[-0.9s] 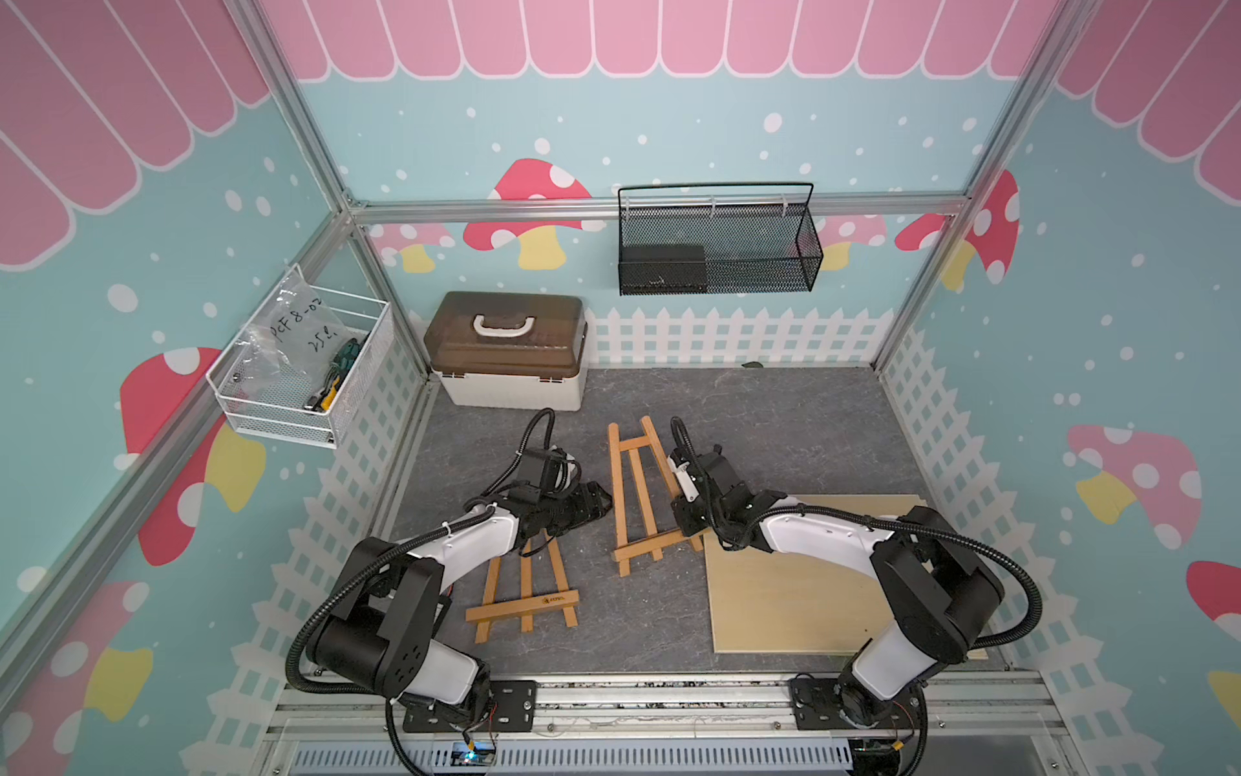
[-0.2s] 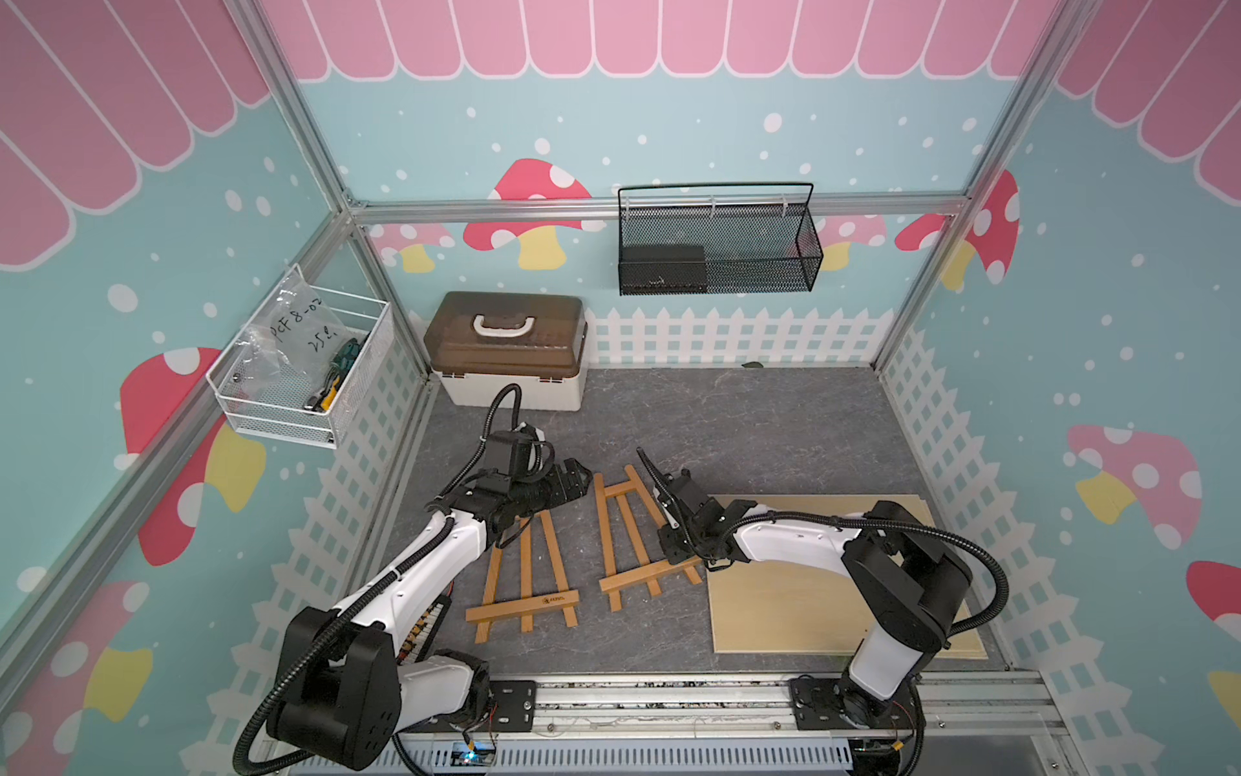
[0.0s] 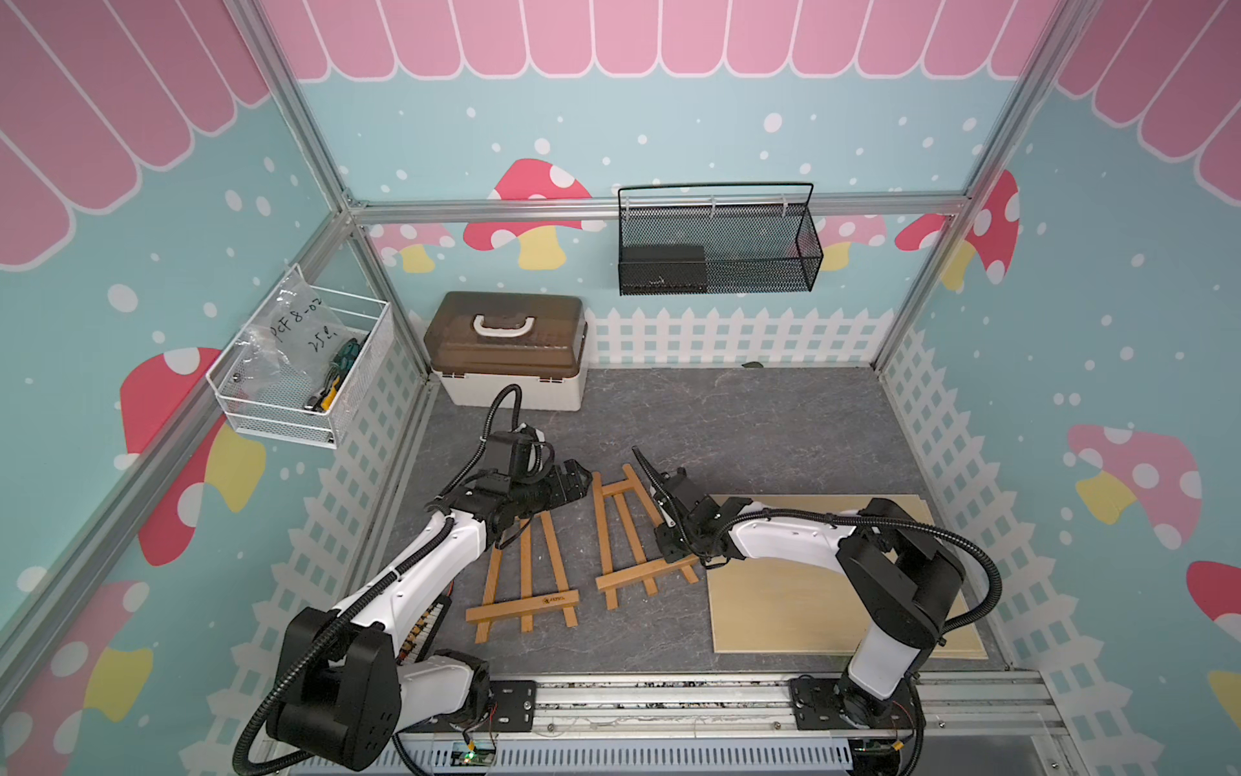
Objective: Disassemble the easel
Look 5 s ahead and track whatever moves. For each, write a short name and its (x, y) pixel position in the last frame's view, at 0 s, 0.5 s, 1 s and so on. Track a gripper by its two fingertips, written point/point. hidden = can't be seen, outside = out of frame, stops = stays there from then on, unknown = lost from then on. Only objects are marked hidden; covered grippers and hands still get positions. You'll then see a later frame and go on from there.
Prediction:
robot's left gripper: (552, 492)/(590, 477) (528, 492)/(569, 476) (480, 497)/(526, 483) (464, 485)/(511, 474) (463, 468)/(509, 459) stops
robot's right gripper: (663, 540)/(671, 536) (655, 516)/(674, 508) (721, 455)/(769, 441) (819, 451)/(872, 452) (852, 457)/(907, 469) (857, 469)/(911, 485) stops

